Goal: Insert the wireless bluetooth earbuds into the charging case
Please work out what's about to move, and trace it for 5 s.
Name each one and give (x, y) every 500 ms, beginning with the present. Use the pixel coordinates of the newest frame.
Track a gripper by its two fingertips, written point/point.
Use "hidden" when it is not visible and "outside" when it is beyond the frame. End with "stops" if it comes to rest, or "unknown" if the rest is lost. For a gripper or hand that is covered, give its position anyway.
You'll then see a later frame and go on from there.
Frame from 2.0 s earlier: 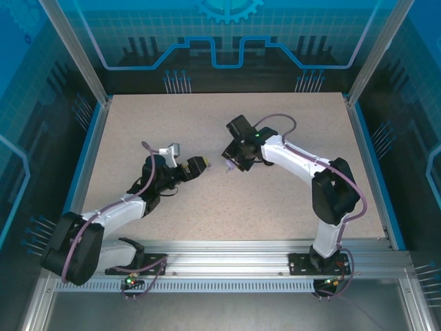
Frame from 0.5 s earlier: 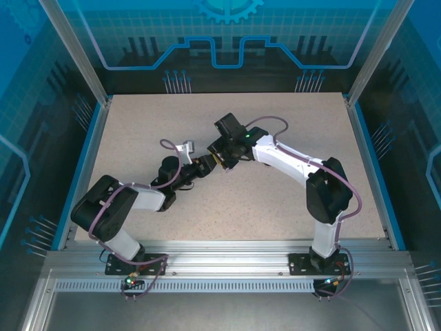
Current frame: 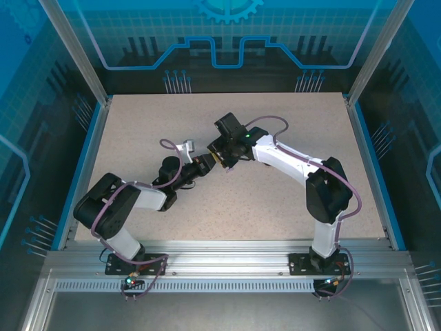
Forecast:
purple charging case: (217, 155) (215, 156) (223, 154) (226, 159) stops
robot's left gripper: (214, 156)/(216, 155) (214, 157)/(216, 157) (222, 155)/(224, 155) (225, 160)/(226, 160) (225, 160)/(227, 160) (226, 160)/(228, 161) (226, 157)/(228, 158) stops
robot's right gripper: (212, 151)/(218, 160) (225, 141)/(236, 156) (241, 157)/(255, 161) (235, 156)/(247, 155) (231, 157)/(243, 157) (238, 160)/(249, 162) (244, 146)/(257, 156) (226, 144)/(238, 158) (222, 149)/(228, 158) stops

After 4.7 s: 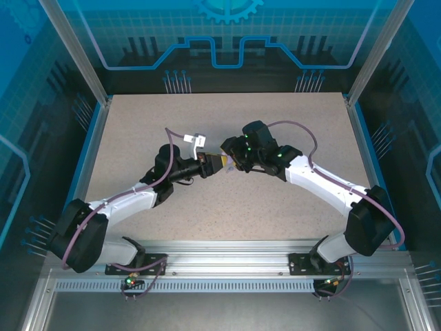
robot's right gripper: (223, 148)/(230, 157) (223, 148)/(229, 157) (222, 144)/(233, 159) (247, 137)/(260, 144) (239, 155)/(251, 154) (236, 160)/(247, 159) (241, 162)/(252, 162) (242, 162)/(248, 162) (237, 162)/(243, 162) (236, 159)/(242, 159) (235, 157)/(237, 157)

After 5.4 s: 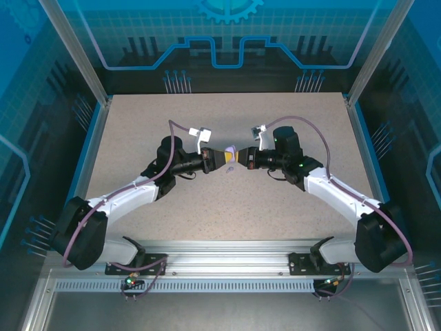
purple charging case: (230, 154) (240, 153) (243, 157) (241, 162) (238, 162) (238, 161) (238, 161) (237, 160) (223, 153) (200, 143) (176, 131)
robot's left gripper: (229, 155)/(231, 155) (214, 144)/(226, 148) (222, 147)/(232, 152) (230, 158)/(235, 161) (234, 164)/(238, 167) (235, 165)/(238, 167) (236, 165)/(239, 167) (237, 164)/(238, 165) (222, 158)/(224, 159) (199, 145)/(202, 147) (176, 131)/(179, 132)
robot's right gripper: (235, 155)/(235, 155) (248, 154)/(248, 154) (251, 156)/(251, 155) (245, 162)/(245, 162) (244, 161)/(244, 161) (244, 160)/(244, 160) (243, 160)/(243, 160) (243, 158)/(247, 155) (250, 146)/(264, 142) (239, 151)/(255, 153) (212, 155)/(225, 156)

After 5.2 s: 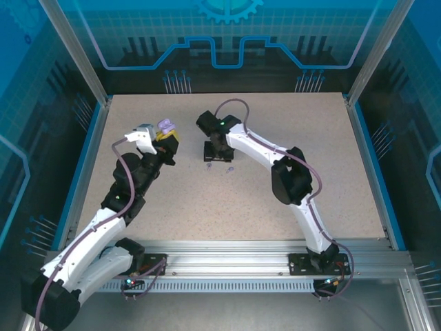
purple charging case: (166, 127) (164, 129) (163, 132) (163, 133) (164, 133) (171, 135) (190, 139) (208, 143) (219, 144) (223, 144) (223, 145)
robot's left gripper: (169, 131)/(173, 131) (165, 133)/(169, 133) (166, 137)/(170, 136) (166, 137)/(170, 137) (167, 138)/(170, 137) (169, 139)/(173, 139) (179, 140)/(182, 140) (209, 148)/(213, 150) (222, 147)/(224, 150) (224, 148)/(227, 152) (225, 149)/(227, 153)
robot's right gripper: (210, 160)/(222, 160) (207, 164)/(217, 164) (206, 165)/(214, 165) (206, 166)/(214, 166) (207, 166)/(212, 166) (208, 165)/(211, 165) (216, 139)/(219, 139) (244, 125)/(247, 125) (241, 131)/(244, 130) (232, 141)/(235, 139) (224, 147)/(227, 145)

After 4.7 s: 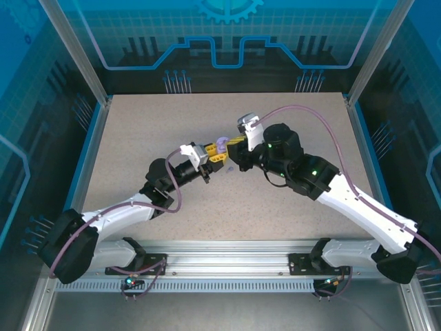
purple charging case: (223, 145) (223, 145) (223, 146) (222, 147) (222, 148) (222, 148) (222, 148) (221, 147) (216, 141) (209, 135) (202, 134)
purple earbud: hidden hidden (225, 141) hidden hidden hidden hidden hidden hidden (209, 134) (201, 133)
robot's left gripper: (224, 148)/(227, 152) (225, 149)/(227, 153) (225, 149)/(227, 153) (224, 149)/(226, 153) (224, 150)/(226, 154) (224, 151)/(226, 155) (224, 151)/(227, 155) (223, 150)/(226, 154) (222, 148)/(225, 152) (208, 137)/(212, 140) (195, 134)/(199, 137)
robot's right gripper: (228, 144)/(231, 142) (225, 146)/(228, 144) (229, 138)/(232, 136) (224, 140)/(227, 138) (222, 142)/(225, 141) (224, 143)/(226, 142) (222, 147)/(224, 145) (215, 150)/(225, 142) (242, 124)/(260, 120) (244, 148)/(260, 153) (234, 162)/(245, 169)

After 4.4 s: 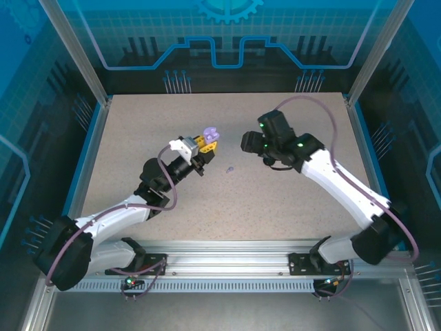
purple charging case: (211, 135) (203, 134) (196, 133) (190, 132) (189, 132) (190, 132) (192, 132) (202, 137) (215, 144) (222, 143) (222, 141)
purple earbud: (210, 134) (203, 133) (195, 132) (189, 131) (189, 131) (189, 131) (191, 131) (201, 136) (214, 143) (221, 142) (221, 140)
robot's left gripper: (211, 138)/(215, 141) (196, 134)/(200, 137) (192, 134)/(196, 137) (192, 135)/(196, 137) (191, 135)/(195, 137) (192, 135)/(195, 137) (194, 135)/(197, 138) (200, 139)/(203, 142) (216, 147)/(219, 151) (223, 146)/(226, 150) (224, 143)/(227, 147)
robot's right gripper: (247, 142)/(264, 146) (236, 161)/(248, 167) (226, 165)/(235, 170) (227, 168)/(234, 172) (229, 168)/(234, 171) (230, 169)/(234, 171) (234, 157)/(237, 158) (244, 136)/(248, 137) (250, 124)/(254, 124) (234, 136)/(238, 135) (230, 139)/(234, 137)

